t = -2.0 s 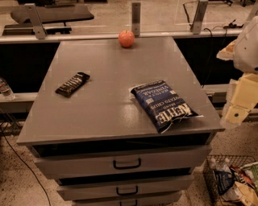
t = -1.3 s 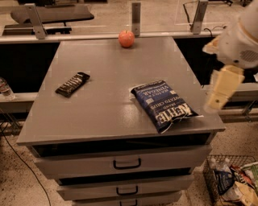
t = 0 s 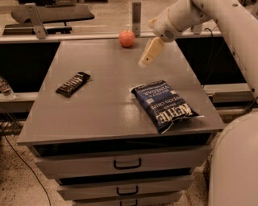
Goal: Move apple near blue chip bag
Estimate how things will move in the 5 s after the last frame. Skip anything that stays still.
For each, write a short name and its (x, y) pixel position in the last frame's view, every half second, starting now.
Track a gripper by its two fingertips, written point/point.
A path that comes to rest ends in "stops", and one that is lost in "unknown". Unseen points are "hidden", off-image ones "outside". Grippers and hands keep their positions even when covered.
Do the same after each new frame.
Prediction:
robot gripper: (142, 64)/(150, 24) (139, 64)/(148, 24) (126, 62)/(140, 27) (117, 57)/(134, 27) (115, 52)/(133, 27) (112, 47)/(132, 28) (111, 44)/(133, 30) (111, 41)/(128, 31) (115, 39)/(126, 32) (121, 38)/(126, 32) (124, 38)/(131, 32)

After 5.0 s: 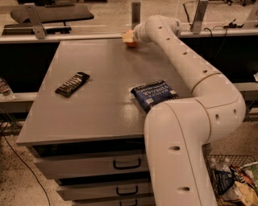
red apple: (131, 39) (136, 26) (139, 24) (145, 27) (157, 30) (170, 33) (181, 45) (184, 59) (181, 70) (179, 78) (178, 82)
robot gripper: (124, 38)/(131, 32) (129, 27)/(135, 20) (131, 26)/(138, 18) (136, 29)/(142, 21) (149, 32)/(155, 23) (162, 35)/(168, 26) (173, 46)/(178, 37) (177, 61)/(181, 51) (176, 71)/(179, 62) (175, 80)/(178, 70) (175, 85)/(177, 73)

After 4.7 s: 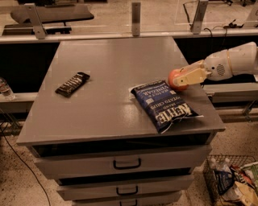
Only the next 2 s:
red apple: (179, 80) (177, 82) (179, 84) (180, 85) (181, 85)
robot gripper: (175, 82)/(177, 72) (175, 86)/(177, 73) (180, 88)/(182, 69) (188, 86)/(191, 61) (197, 77)/(203, 50)

